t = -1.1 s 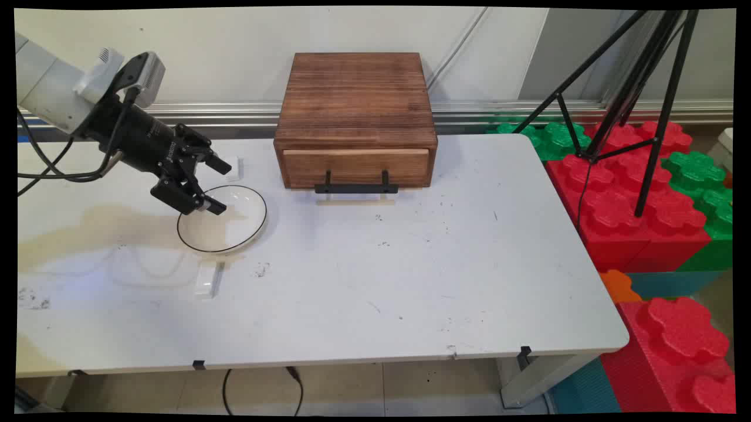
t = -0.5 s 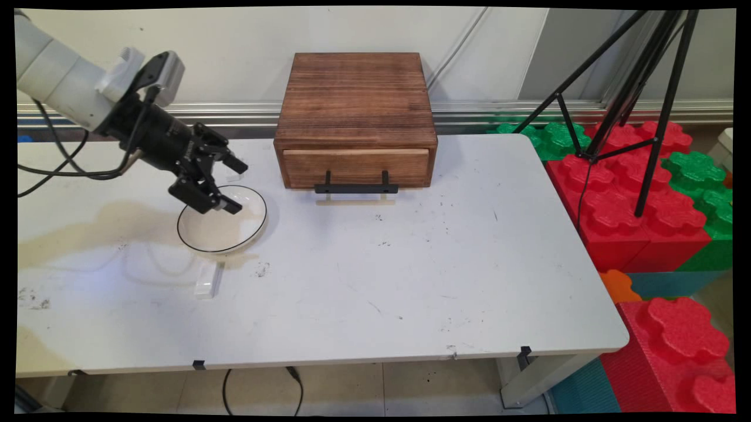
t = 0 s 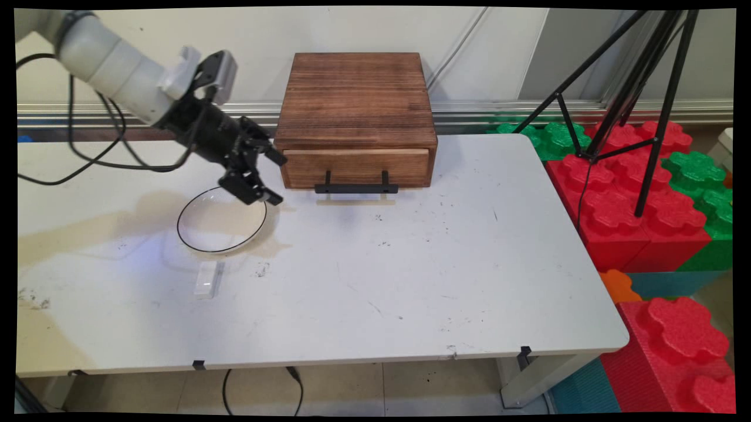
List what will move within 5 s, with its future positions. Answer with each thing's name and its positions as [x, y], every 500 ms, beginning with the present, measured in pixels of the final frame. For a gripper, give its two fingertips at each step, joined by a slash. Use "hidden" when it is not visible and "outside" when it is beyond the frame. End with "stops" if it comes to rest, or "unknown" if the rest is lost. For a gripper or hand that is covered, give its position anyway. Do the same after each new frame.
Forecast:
wooden drawer with black handle: [357, 168] [357, 168] [357, 168] [357, 168] [357, 168] [357, 168] [357, 168] [357, 170] [357, 174] [358, 179] [358, 183]
black robot gripper: [285, 162]/[280, 200] [314, 164]/[309, 201] [334, 167]/[329, 203] [341, 172]/[336, 208] [348, 177]/[343, 212] [353, 180]/[347, 216] [355, 185]/[349, 219] [357, 191]/[351, 227] [358, 201]/[352, 238] [360, 211]/[354, 248] [361, 221]/[356, 260]

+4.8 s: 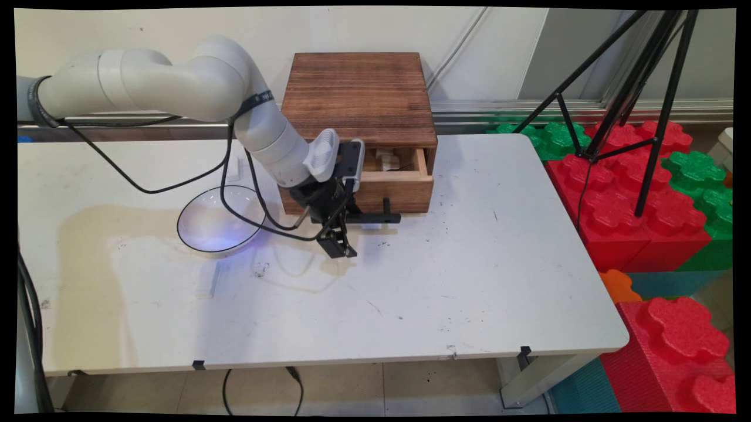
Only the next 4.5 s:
wooden drawer with black handle: [358, 182] [358, 186] [359, 192] [359, 196] [360, 202] [360, 208] [360, 213] [361, 218] [361, 223] [361, 225]
silver table knife: hidden [358, 153] [358, 160] [358, 168] [358, 177] [358, 185] [357, 192] [357, 199] [357, 205] [357, 209]
silver fork: hidden [368, 180] [369, 188] [369, 197] [370, 208] [370, 217] [371, 226] [371, 234] [371, 241] [371, 245]
black robot gripper: [360, 217]/[354, 254] [362, 227]/[357, 267] [363, 237]/[357, 278] [364, 247]/[358, 291] [364, 259]/[357, 306] [364, 271]/[358, 320] [365, 282]/[359, 333] [367, 292]/[360, 346] [367, 301]/[360, 357] [367, 306]/[360, 362]

